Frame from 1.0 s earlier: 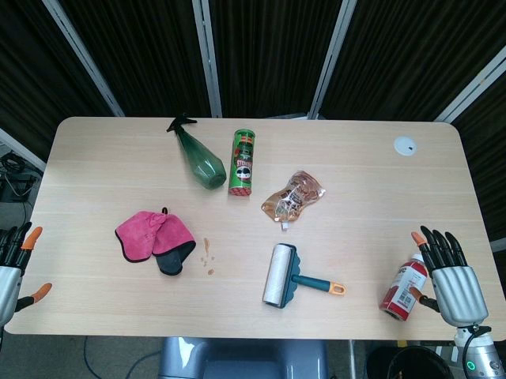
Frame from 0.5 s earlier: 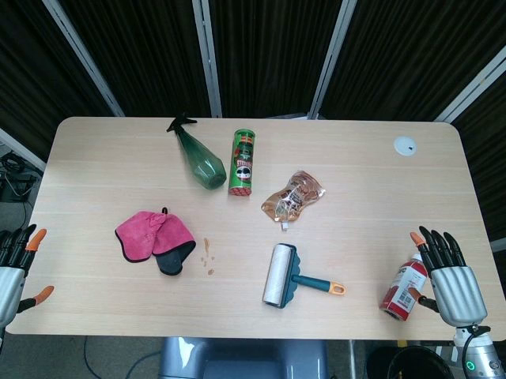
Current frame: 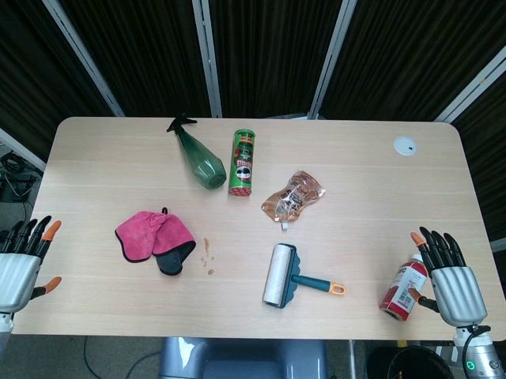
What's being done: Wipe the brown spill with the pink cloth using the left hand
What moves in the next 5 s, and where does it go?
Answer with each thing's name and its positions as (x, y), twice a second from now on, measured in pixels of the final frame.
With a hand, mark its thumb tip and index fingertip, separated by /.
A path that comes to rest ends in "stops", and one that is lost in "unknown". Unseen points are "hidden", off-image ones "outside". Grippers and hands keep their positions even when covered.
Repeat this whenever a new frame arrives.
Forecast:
pink cloth with dark trim: (156, 239) (156, 239) (156, 239) (156, 239) (162, 242) (174, 233) (208, 239) (223, 260) (201, 256) (164, 235) (192, 241)
left robot hand: (60, 278)/(59, 222) (96, 257)/(106, 207) (123, 252)/(134, 208) (138, 252)/(149, 212) (146, 245)/(149, 233) (157, 238)/(157, 228) (195, 245)/(195, 235) (207, 272)/(211, 261) (180, 265)/(184, 255) (144, 240)/(146, 230) (173, 250)/(175, 239)
right robot hand: (410, 290)/(412, 233) (410, 291)/(413, 233) (410, 290)/(417, 232) stops

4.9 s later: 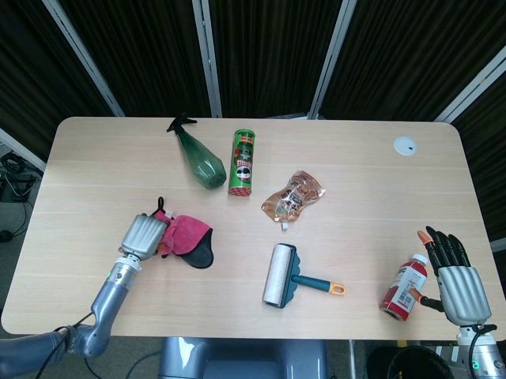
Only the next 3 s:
pink cloth with dark trim: (182, 238) (233, 255) (206, 230) (169, 215) (183, 224) (148, 214) (145, 230)
left robot hand: (162, 246)/(164, 236) (215, 263)/(218, 252) (187, 234)/(190, 223) (148, 221)/(151, 212) (165, 231)/(166, 219) (129, 221)/(130, 209) (125, 231)/(138, 188)

